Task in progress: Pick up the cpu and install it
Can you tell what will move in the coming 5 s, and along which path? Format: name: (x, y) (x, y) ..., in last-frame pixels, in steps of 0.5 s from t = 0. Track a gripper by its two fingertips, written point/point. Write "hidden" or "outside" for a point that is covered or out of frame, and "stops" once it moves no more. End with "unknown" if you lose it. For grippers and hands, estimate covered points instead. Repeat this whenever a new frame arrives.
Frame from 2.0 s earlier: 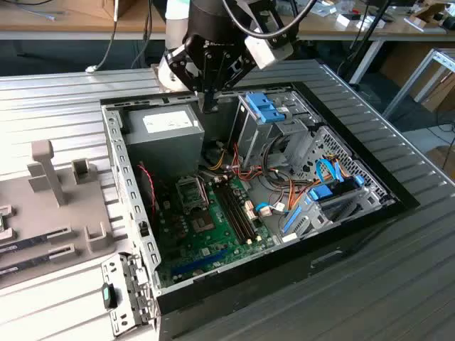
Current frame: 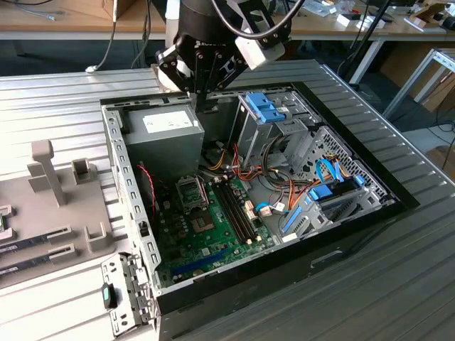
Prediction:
gripper: (198, 108)/(198, 108) (196, 108)/(196, 108) (194, 108)/(194, 108) (193, 109)/(192, 109) (191, 109)/(190, 109) (189, 109)/(188, 109) (187, 109)/(187, 109) (186, 110)/(185, 110) (183, 110)/(183, 110) (182, 110)/(181, 110) (180, 110)/(179, 110)

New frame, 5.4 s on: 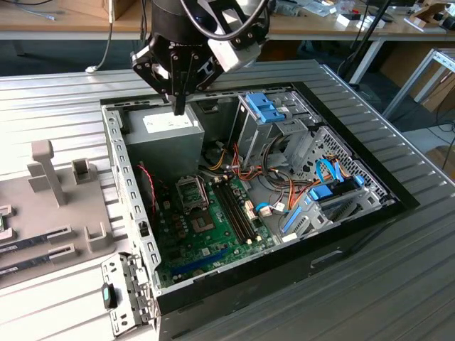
gripper: (179, 110)/(178, 110) (177, 111)/(176, 111) (175, 111)/(175, 111) (174, 111)/(173, 111) (171, 111)/(171, 111) (170, 112)/(169, 112) (167, 112)/(167, 112) (165, 112)/(164, 112) (163, 112)/(163, 112) (161, 113)/(160, 113) (159, 113)/(159, 113)

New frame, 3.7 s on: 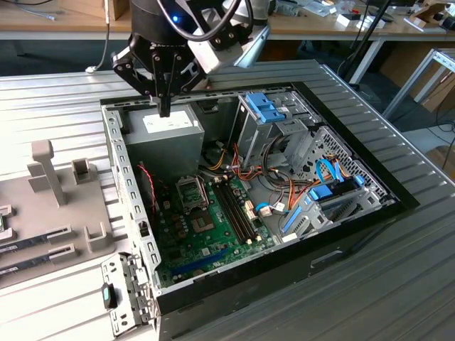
gripper: (164, 112)/(164, 112) (163, 112)/(162, 112) (160, 113)/(160, 113) (159, 113)/(158, 113) (157, 113)/(156, 113) (155, 113)/(154, 113) (153, 114)/(152, 114) (150, 114)/(150, 114) (148, 114)/(147, 114) (144, 115)/(144, 115) (142, 115)/(142, 115)

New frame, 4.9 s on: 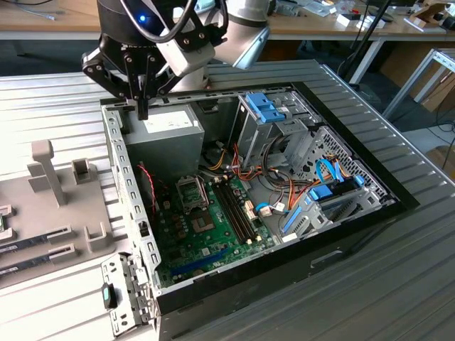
gripper: (143, 115)/(142, 115) (141, 115)/(141, 115) (139, 115)/(139, 115) (136, 116)/(136, 116) (133, 116)/(133, 116) (130, 117)/(129, 117) (127, 117)/(126, 117) (124, 117)/(123, 117) (121, 118)/(121, 118) (118, 118)/(117, 118) (114, 119)/(113, 119)

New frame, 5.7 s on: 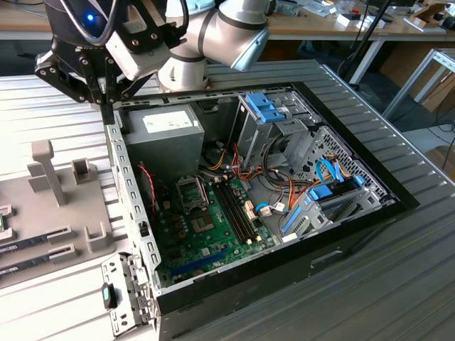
gripper: (109, 119)/(108, 119) (106, 120)/(106, 120) (104, 120)/(103, 120) (102, 120)/(101, 120) (99, 121)/(99, 121) (96, 121)/(96, 121) (93, 121)/(93, 121) (91, 122)/(91, 122) (89, 122)/(89, 122) stops

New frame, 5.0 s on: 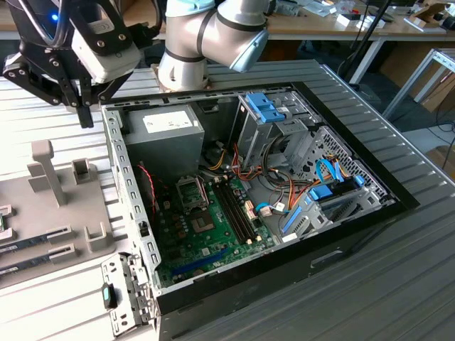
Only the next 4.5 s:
gripper: (88, 122)/(87, 122) (86, 122)/(86, 122) (85, 123)/(84, 123) (84, 123)/(83, 123) (81, 123)/(81, 123) (80, 123)/(79, 123) (78, 124)/(78, 124) (75, 124)/(74, 124) stops

